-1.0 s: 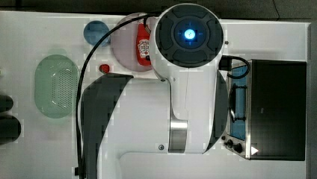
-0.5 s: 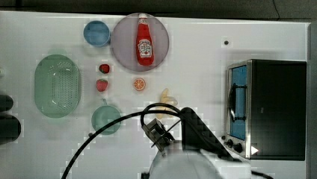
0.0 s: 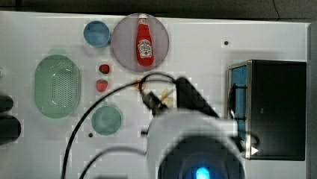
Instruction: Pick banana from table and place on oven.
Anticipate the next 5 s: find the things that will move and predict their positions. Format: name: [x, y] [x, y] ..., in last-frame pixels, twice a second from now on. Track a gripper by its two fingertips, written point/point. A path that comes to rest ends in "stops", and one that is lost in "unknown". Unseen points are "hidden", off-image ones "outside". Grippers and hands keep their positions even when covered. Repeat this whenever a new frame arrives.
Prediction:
peeled yellow banana: [165, 103] hidden hidden hidden hidden hidden hidden [168, 89] [193, 84] [244, 99] [276, 113]
gripper: [180, 132]/[157, 103] [176, 109]/[160, 89] [177, 108]/[163, 91] [171, 114]/[158, 97] [171, 118]/[161, 105] [167, 107]/[163, 102] [168, 115]/[164, 109] [169, 104]/[162, 96] [195, 94]/[188, 84] [253, 112]/[247, 103] [298, 133]/[290, 124]

